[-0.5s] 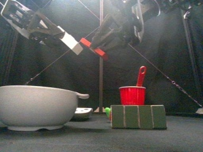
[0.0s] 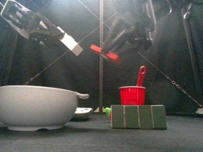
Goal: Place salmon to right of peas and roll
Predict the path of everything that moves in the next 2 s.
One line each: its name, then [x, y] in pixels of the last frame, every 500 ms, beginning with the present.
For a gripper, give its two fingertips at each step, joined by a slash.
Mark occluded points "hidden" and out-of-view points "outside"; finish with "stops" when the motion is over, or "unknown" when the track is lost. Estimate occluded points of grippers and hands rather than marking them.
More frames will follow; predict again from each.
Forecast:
red salmon block: [106, 54] [152, 70] [182, 90] [177, 109] [174, 118]
right gripper: [103, 53]/[107, 57] [148, 70]/[152, 72] [177, 92]/[182, 93] [169, 109]/[176, 109] [165, 118]/[179, 119]

